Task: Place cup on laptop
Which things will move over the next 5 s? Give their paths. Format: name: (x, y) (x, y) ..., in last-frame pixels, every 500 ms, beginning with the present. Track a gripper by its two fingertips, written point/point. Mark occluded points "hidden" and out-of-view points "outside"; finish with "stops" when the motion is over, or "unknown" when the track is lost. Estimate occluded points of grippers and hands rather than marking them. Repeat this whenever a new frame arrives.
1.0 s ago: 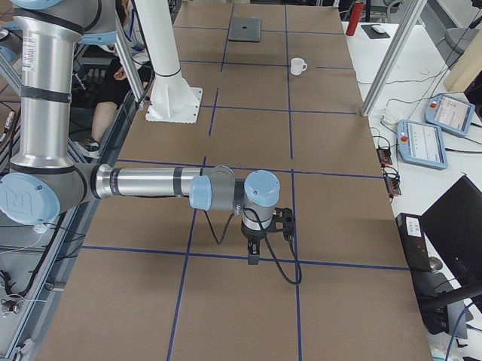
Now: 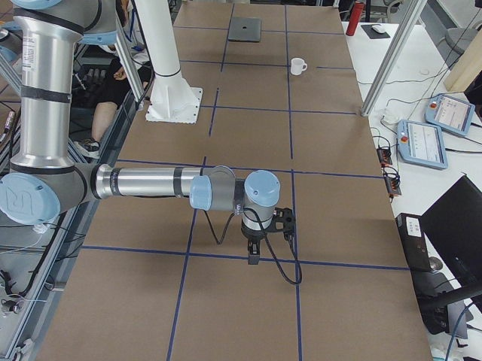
white cup: (297, 66) (297, 66) (297, 66) (297, 66) (296, 67) (294, 67) (290, 59) (280, 41) (271, 22) (255, 16) (247, 17)
right gripper: outside (293, 20)/(293, 17) (301, 34)/(301, 30) (307, 49)/(306, 46) (305, 58)/(305, 55) (303, 66)/(303, 64) (298, 63)/(298, 60) (288, 45)/(288, 42) (277, 26)/(277, 24) (262, 20)/(262, 18) (254, 20)/(254, 18)

